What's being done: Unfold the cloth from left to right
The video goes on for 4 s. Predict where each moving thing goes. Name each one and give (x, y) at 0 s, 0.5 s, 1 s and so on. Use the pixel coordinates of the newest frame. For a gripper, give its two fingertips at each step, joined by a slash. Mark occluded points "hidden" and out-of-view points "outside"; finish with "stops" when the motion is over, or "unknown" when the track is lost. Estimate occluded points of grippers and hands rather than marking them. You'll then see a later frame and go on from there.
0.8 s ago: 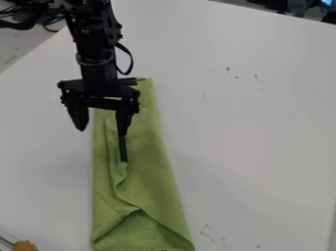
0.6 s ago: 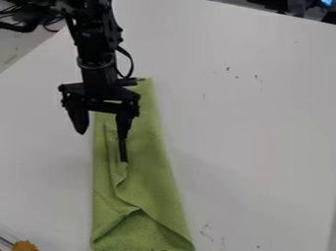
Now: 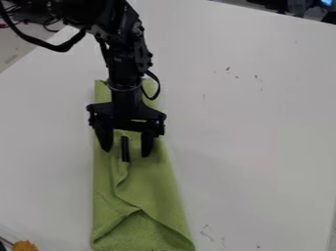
green cloth: (135, 173) (136, 173) (137, 172) (138, 171) (139, 170) (159, 152) (174, 145) (182, 141) (187, 139)
black robot gripper: (107, 152)/(145, 157) (112, 153)/(147, 158) (126, 141)/(150, 144) (140, 128)/(154, 131) (153, 116)/(158, 117) (211, 115)/(216, 115) (235, 115)/(240, 115) (244, 113)/(259, 112) (249, 108)/(281, 109)

